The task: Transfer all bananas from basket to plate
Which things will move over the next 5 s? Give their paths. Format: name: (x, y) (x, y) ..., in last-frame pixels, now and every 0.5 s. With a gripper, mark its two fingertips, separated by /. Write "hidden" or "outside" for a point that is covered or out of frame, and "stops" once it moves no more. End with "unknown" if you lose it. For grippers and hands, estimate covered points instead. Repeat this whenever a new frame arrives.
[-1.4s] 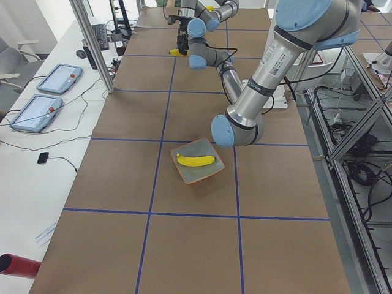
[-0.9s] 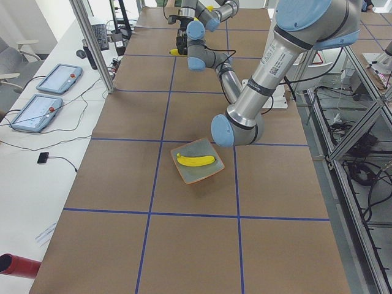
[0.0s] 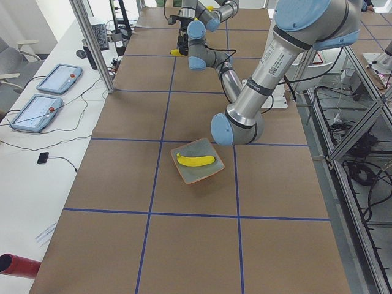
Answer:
slender yellow banana: (183, 53) (183, 53) (184, 54) (184, 55) (184, 55) (184, 56) (185, 61) (185, 72) (186, 83) (187, 97) (188, 113)
robot's left gripper: (199, 58)/(198, 48) (199, 57)/(199, 49) (200, 56)/(199, 50) (200, 56)/(198, 50) (200, 56)/(198, 50) (200, 57)/(198, 51) (200, 61)/(199, 55) (200, 72)/(198, 66) (199, 86)/(197, 80) (201, 103)/(200, 98) (206, 125)/(205, 120)
robot's right gripper: (185, 56)/(183, 56) (185, 56)/(183, 56) (186, 56)/(183, 56) (187, 52)/(183, 54) (186, 52)/(182, 53) (182, 50)/(178, 51) (175, 45)/(172, 46) (168, 40)/(167, 40) (167, 41)/(167, 38) (170, 41)/(169, 36) (172, 41)/(171, 35)

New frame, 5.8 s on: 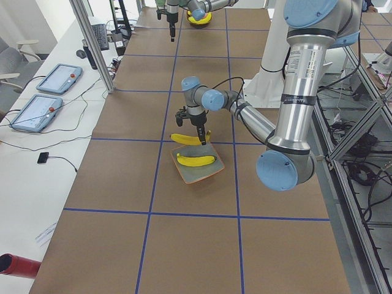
slender yellow banana: (190, 140) (188, 146) (191, 151) (195, 156) stops
robot's left gripper: (204, 144)/(204, 140) (203, 150)/(203, 145) (203, 153)/(203, 145) (195, 144)/(194, 133) (185, 127)/(185, 116) (183, 118)/(183, 107) (183, 113)/(183, 102) (184, 111)/(184, 100) stops
robot's right gripper: (173, 41)/(172, 36) (173, 42)/(172, 36) (173, 42)/(171, 36) (171, 38)/(169, 32) (171, 26)/(169, 20) (180, 14)/(176, 8) (190, 8)/(186, 3) (198, 7)/(194, 2) (200, 6)/(196, 1) stops

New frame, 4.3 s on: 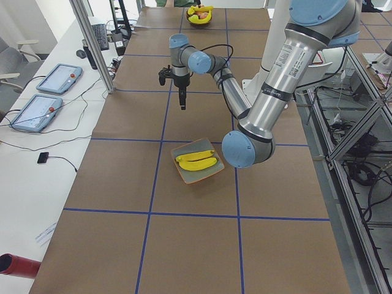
robot's right gripper: (200, 7)/(196, 2) (200, 8)/(196, 3) (201, 9)/(198, 4) (201, 10)/(198, 5) (202, 11)/(199, 6) (202, 11)/(199, 7) (202, 11)/(200, 8) (199, 11)/(197, 8) (198, 10)/(196, 7) (202, 8)/(200, 6) (193, 0)/outside

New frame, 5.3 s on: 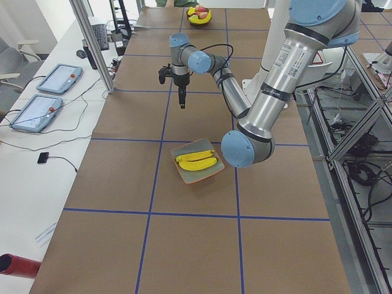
bright yellow banana: hidden (170, 13) (169, 23) (169, 35) (171, 44) (174, 51) (177, 58) (179, 61) (182, 61) (185, 62) (186, 62)
robot's left gripper: (183, 108)/(184, 97) (183, 108)/(183, 97) (180, 101)/(180, 88) (180, 86)/(183, 72) (185, 75)/(190, 60) (189, 72)/(194, 57) (190, 73)/(195, 57) (187, 72)/(191, 57) (181, 73)/(185, 58) (182, 75)/(186, 60) (186, 75)/(190, 61)
robot's right gripper: outside (164, 12)/(164, 8) (157, 26)/(159, 23) (161, 37)/(163, 36) (171, 46)/(173, 45) (172, 53)/(176, 52) (170, 58)/(176, 57) (172, 57)/(178, 55) (177, 59)/(182, 57) (181, 60)/(186, 57) (181, 59)/(187, 56)

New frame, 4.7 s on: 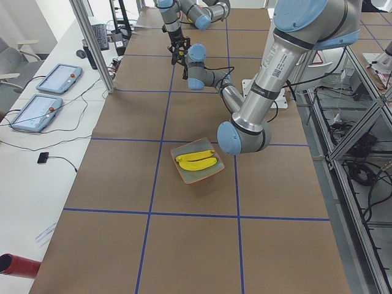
bright yellow banana: (186, 62) (186, 62) (187, 62) (188, 62) (188, 62) (188, 62) (188, 63) (187, 63) (186, 63) (183, 66) (179, 79)
robot's left gripper: (184, 75)/(188, 61) (187, 74)/(191, 60) (191, 74)/(195, 60) (194, 73)/(197, 59) (194, 72)/(197, 62) (194, 71)/(196, 64) (194, 70)/(196, 63) (194, 71)/(195, 64) (194, 72)/(195, 65) (193, 75)/(194, 68) (188, 85)/(188, 79)
robot's right gripper: (181, 59)/(187, 56) (182, 59)/(187, 56) (182, 59)/(187, 56) (183, 60)/(188, 56) (183, 59)/(188, 56) (183, 59)/(189, 56) (183, 57)/(194, 51) (184, 54)/(196, 47) (183, 52)/(195, 46) (174, 43)/(187, 40) (168, 35)/(179, 33)

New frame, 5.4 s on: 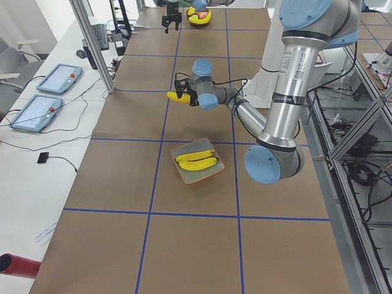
bright yellow banana: (179, 98) (178, 116) (177, 134) (178, 141) (179, 146) (182, 146) (187, 150) (192, 153) stops
robot's left gripper: (191, 104)/(189, 98) (193, 122)/(189, 116) (193, 134)/(187, 128) (192, 144)/(186, 139) (194, 145)/(188, 140) (197, 145)/(191, 140) (199, 147)/(191, 140) (202, 147)/(189, 137) (196, 136)/(184, 124) (178, 125)/(171, 112) (173, 125)/(168, 111)
robot's right gripper: (167, 33)/(177, 31) (167, 35)/(175, 31) (167, 36)/(175, 32) (167, 37)/(175, 33) (167, 37)/(175, 33) (167, 37)/(176, 33) (167, 38)/(176, 34) (167, 39)/(175, 34) (167, 35)/(173, 30) (169, 26)/(172, 20) (180, 11)/(180, 5)

